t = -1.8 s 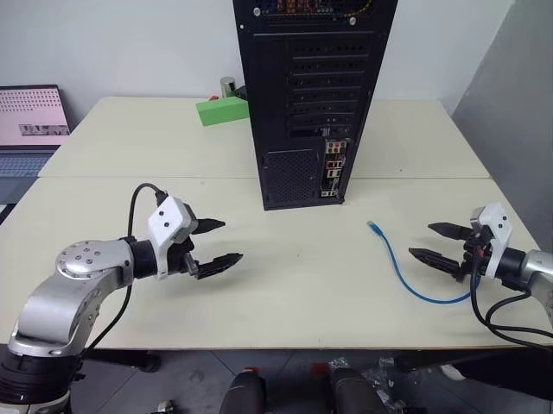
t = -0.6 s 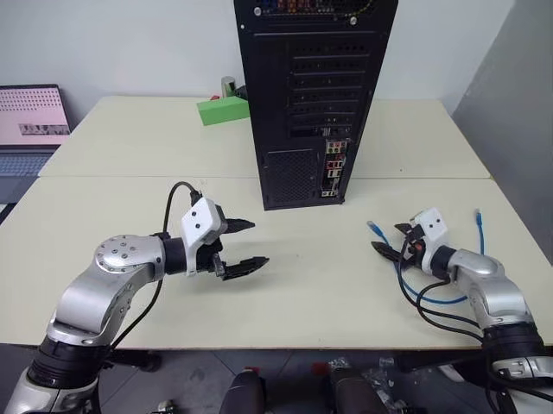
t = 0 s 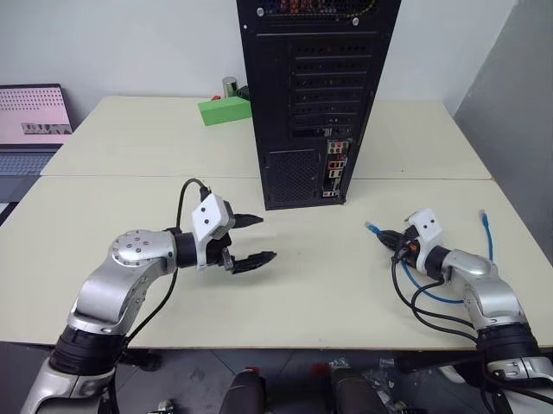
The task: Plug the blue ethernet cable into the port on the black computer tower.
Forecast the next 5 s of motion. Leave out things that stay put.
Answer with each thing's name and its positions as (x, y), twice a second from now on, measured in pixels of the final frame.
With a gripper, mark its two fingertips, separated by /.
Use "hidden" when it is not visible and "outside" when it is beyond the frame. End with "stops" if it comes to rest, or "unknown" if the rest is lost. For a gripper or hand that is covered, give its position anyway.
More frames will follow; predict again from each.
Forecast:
blue ethernet cable: (433, 263) (400, 266) (396, 268) (394, 269) (392, 270) (390, 271) (391, 265) (391, 261) (391, 262) (391, 263) (397, 249)
left gripper: (264, 220)/(276, 254) (296, 231)/(301, 268) (303, 240)/(305, 277) (307, 252)/(306, 271) (306, 260)/(306, 269) (307, 261)/(306, 269) (309, 247)/(305, 257) (311, 239)/(306, 250) (313, 239)/(308, 250) (312, 238)/(308, 252) (287, 215)/(301, 231)
right gripper: (381, 231)/(377, 235) (326, 248)/(323, 254) (319, 255)/(317, 263) (317, 258)/(315, 266) (321, 256)/(319, 272) (332, 245)/(325, 269) (326, 241)/(317, 264) (318, 241)/(308, 261) (318, 244)/(312, 252) (316, 245)/(311, 252) (331, 216)/(325, 221)

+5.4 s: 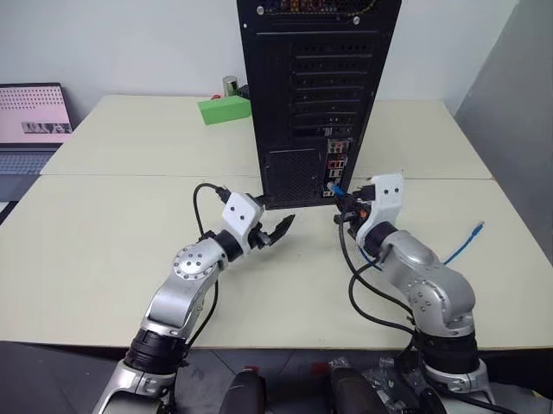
left gripper: (266, 197)/(295, 215) (268, 186)/(296, 205) (266, 184)/(293, 204) stops
right gripper: (343, 192)/(337, 197) (341, 183)/(335, 187) (341, 177)/(334, 181) (340, 172)/(334, 175) (340, 172)/(334, 175) (342, 174)/(336, 177) (343, 176)/(337, 180) (342, 175)/(336, 179) stops

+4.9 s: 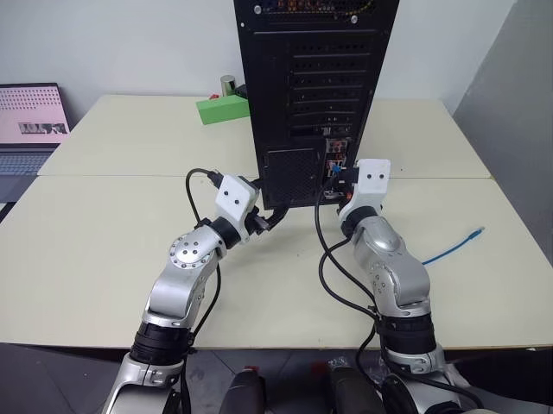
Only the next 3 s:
right gripper: (340, 172)/(334, 175) (339, 172)/(333, 175) (337, 171)/(331, 175) (334, 167)/(328, 170) (334, 166)/(326, 170) (340, 171)/(323, 180) (345, 176)/(320, 190)

